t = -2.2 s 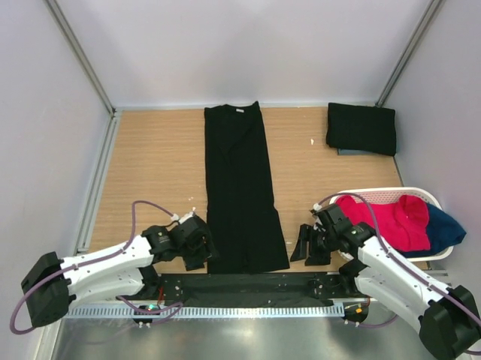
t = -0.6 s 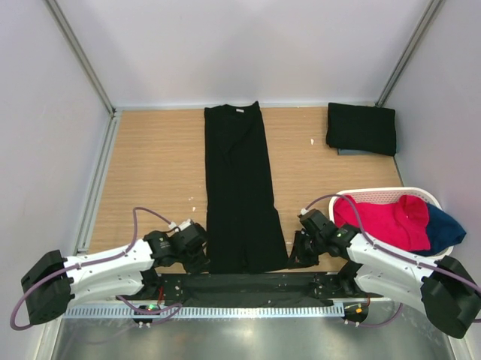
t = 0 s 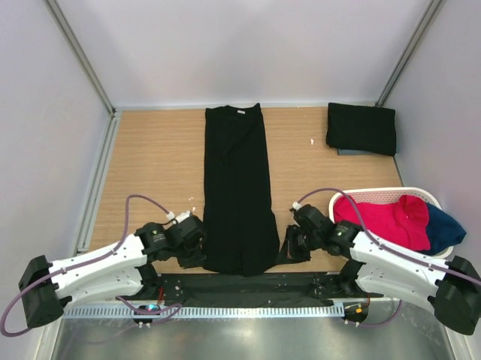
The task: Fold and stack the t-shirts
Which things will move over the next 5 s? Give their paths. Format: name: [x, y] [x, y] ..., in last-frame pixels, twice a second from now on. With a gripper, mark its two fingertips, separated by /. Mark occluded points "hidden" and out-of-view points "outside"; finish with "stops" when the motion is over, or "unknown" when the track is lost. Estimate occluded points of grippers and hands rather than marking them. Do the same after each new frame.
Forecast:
black t-shirt: [238, 195] [235, 176] [235, 166] stops
robot's left gripper: [205, 263]/[205, 263] [195, 215]/[196, 215] [199, 173]/[199, 173] [201, 166]/[201, 166] [205, 163]/[205, 163] [187, 151]/[209, 143] [190, 176]/[212, 166] [194, 200]/[213, 190] [198, 209]/[210, 202] [200, 210]/[208, 206] [203, 210]/[203, 209]
robot's right gripper: [276, 262]/[276, 262] [266, 210]/[266, 210] [262, 175]/[262, 175] [262, 164]/[262, 164] [261, 162]/[261, 162] [263, 156]/[263, 156] [265, 160]/[271, 162] [266, 170]/[282, 174] [263, 201]/[278, 205] [263, 200]/[272, 203] [267, 204]/[267, 204]

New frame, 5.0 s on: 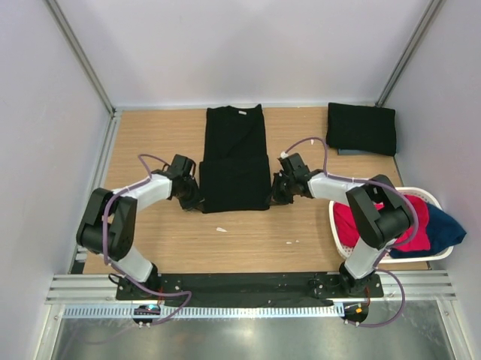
black t-shirt: [235, 163] [237, 186] [240, 181] [242, 171] [243, 166] [243, 162] stops
robot's left gripper: [203, 210]/[203, 210] [198, 242]/[198, 242] [193, 204]/[193, 204] [201, 163]/[201, 163] [208, 143]/[208, 143] [197, 135]/[218, 128] [215, 132]/[215, 132] [219, 149]/[219, 149] [200, 139]/[221, 131] [216, 177]/[219, 176] [221, 182]/[221, 182]
robot's right gripper: [267, 204]/[267, 204] [271, 242]/[271, 242] [272, 207]/[272, 207] [281, 168]/[281, 168] [278, 146]/[278, 146] [276, 130]/[288, 135] [258, 128]/[260, 128] [266, 143]/[267, 144] [262, 129]/[282, 134] [259, 147]/[265, 148] [262, 127]/[263, 127]

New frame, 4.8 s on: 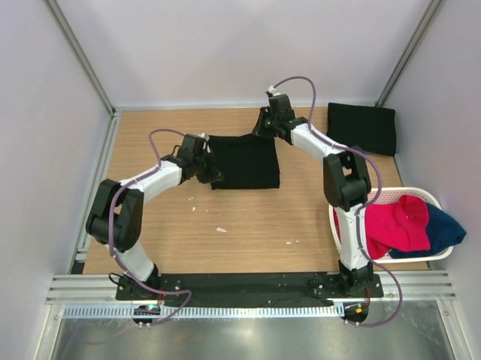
black t-shirt: [243, 161] [243, 161] [244, 161] [244, 161] [244, 161] [244, 161] [244, 161] [250, 156] [301, 138] [313, 130] [336, 119]
robot's left gripper: [222, 178]/[223, 178] [222, 183]/[222, 183] [213, 165]/[234, 159] [178, 164]/[201, 152] [176, 182]/[198, 169] [176, 186]/[198, 172] [175, 188]/[197, 174] [173, 188]/[195, 174] [164, 177]/[188, 165] [167, 175]/[191, 164] [167, 170]/[191, 159]
robot's right gripper: [254, 132]/[255, 133] [275, 129]/[276, 130] [266, 108]/[286, 111] [275, 140]/[295, 147] [272, 153]/[291, 160] [266, 155]/[280, 160] [270, 159]/[274, 161] [276, 147]/[276, 147] [320, 121]/[320, 121] [327, 107]/[327, 107] [345, 92]/[345, 92]

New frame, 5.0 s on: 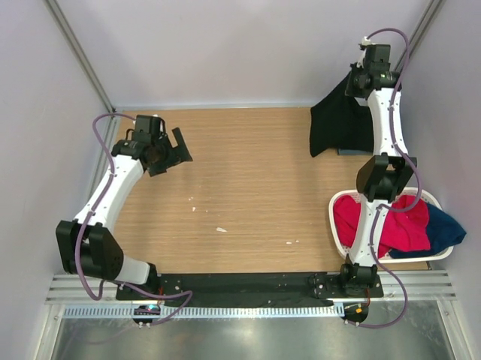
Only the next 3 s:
black t-shirt: [338, 118] [339, 114] [343, 107] [352, 112] [358, 118] stops
robot's left gripper: [167, 169]/[191, 159] [168, 168]/[191, 157] [168, 168]/[191, 157] [170, 170]/[192, 157] [169, 169]/[192, 156] [166, 167]/[189, 155] [159, 159]/[183, 147]
robot's right gripper: [346, 92]/[346, 92] [344, 84]/[344, 84] [349, 78]/[349, 78] [381, 87]/[381, 87] [388, 118]/[388, 118] [383, 91]/[411, 91] [345, 96]/[373, 101]

